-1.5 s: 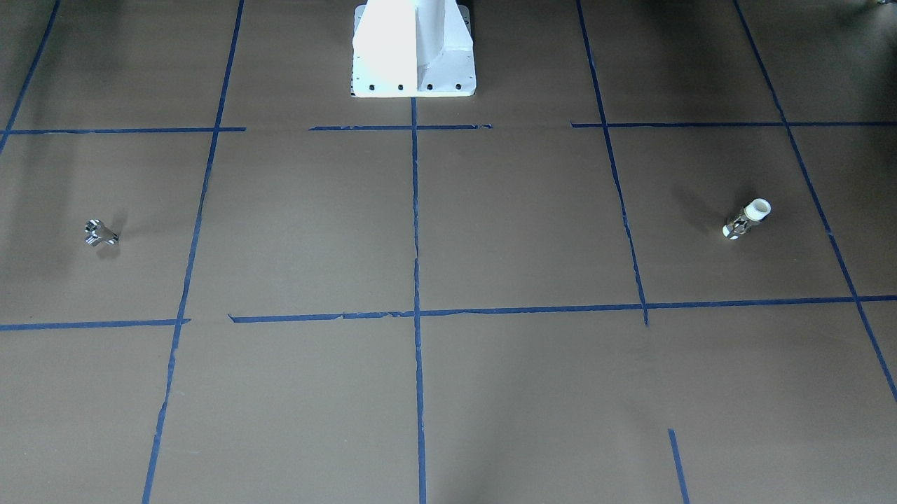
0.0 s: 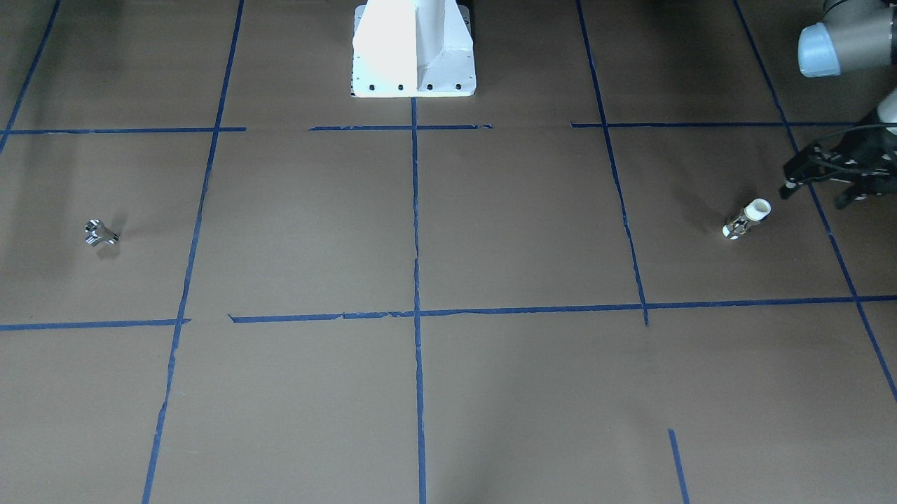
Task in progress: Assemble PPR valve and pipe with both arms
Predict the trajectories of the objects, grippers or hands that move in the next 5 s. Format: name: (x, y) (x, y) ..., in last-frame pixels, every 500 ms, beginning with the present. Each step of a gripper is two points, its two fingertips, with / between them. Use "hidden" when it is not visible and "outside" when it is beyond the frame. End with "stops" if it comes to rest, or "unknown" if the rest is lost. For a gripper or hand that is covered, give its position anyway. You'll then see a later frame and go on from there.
white PPR pipe fitting with metal end: (747, 218) (747, 218) (747, 218) (747, 219) (748, 220) (673, 208) (593, 195) (520, 187) (468, 194) (417, 202) (413, 207)
robot's left gripper: (831, 204)/(781, 196) (795, 205)/(747, 199) (785, 209)/(738, 202) (769, 213)/(737, 209) (765, 216)/(747, 214) (756, 214)/(738, 213) (667, 204)/(649, 207) (516, 175)/(497, 179) (433, 185)/(415, 190) (419, 195)/(401, 200) (425, 208)/(406, 213)

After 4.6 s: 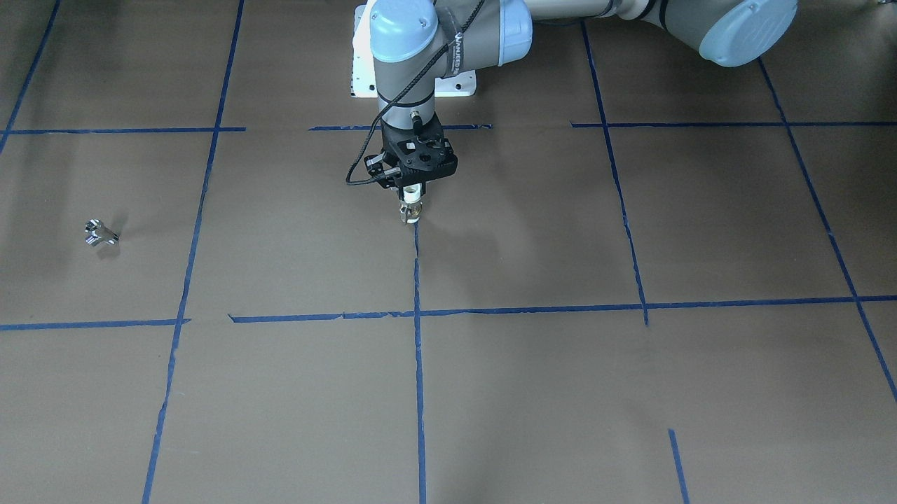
white PPR pipe fitting with metal end: (411, 203) (413, 208) (416, 213) (419, 218) stops
robot's left gripper: (419, 196)/(401, 201) (425, 209)/(407, 214) (427, 212)/(409, 218) (427, 213)/(409, 218) (429, 212)/(408, 218) (436, 209)/(399, 217) (493, 208)/(440, 212) (652, 222)/(596, 217) (866, 225)/(804, 214) outside outside

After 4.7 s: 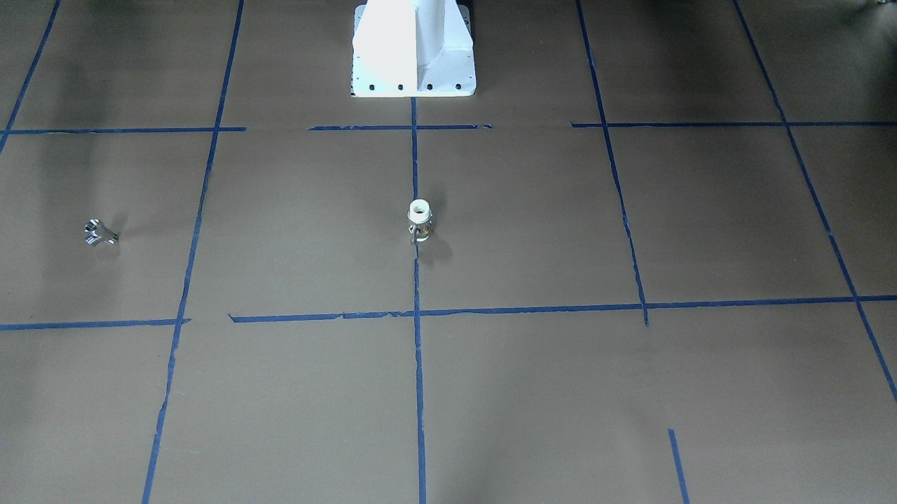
small chrome valve: (101, 232) (101, 232) (101, 232) (102, 232) (103, 231) (110, 230) (132, 225) (154, 220) (226, 211) (335, 198) (398, 194)
robot's right gripper: outside (38, 206)/outside (96, 222)/(39, 237) (121, 227)/(68, 241) (119, 231)/(83, 240) (112, 231)/(96, 236) (112, 227)/(96, 231) (143, 222)/(126, 226) (242, 212)/(224, 215) (358, 204)/(341, 203) (423, 200)/(406, 199)

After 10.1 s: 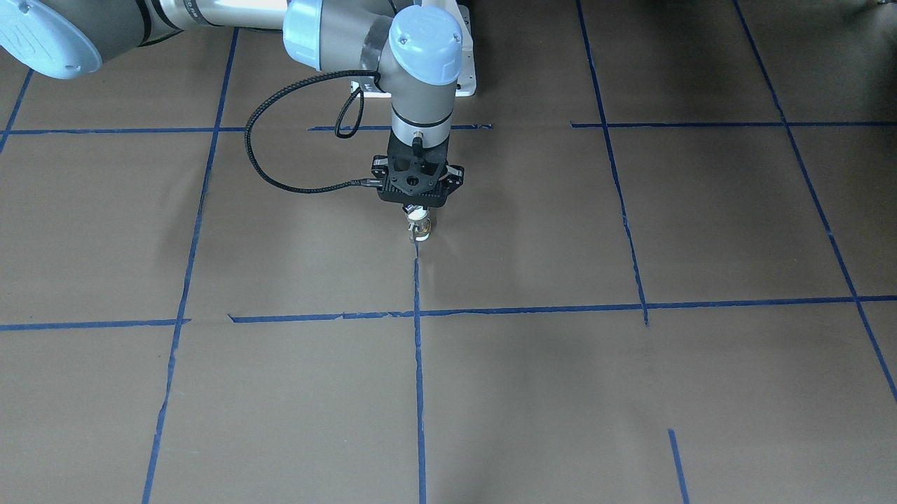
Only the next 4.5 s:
robot's right gripper: (425, 213)/(409, 211) (426, 213)/(408, 210) (427, 213)/(406, 210) (443, 210)/(394, 204) (420, 230)/(360, 225) (292, 282)/(222, 282) (49, 303)/outside outside outside outside

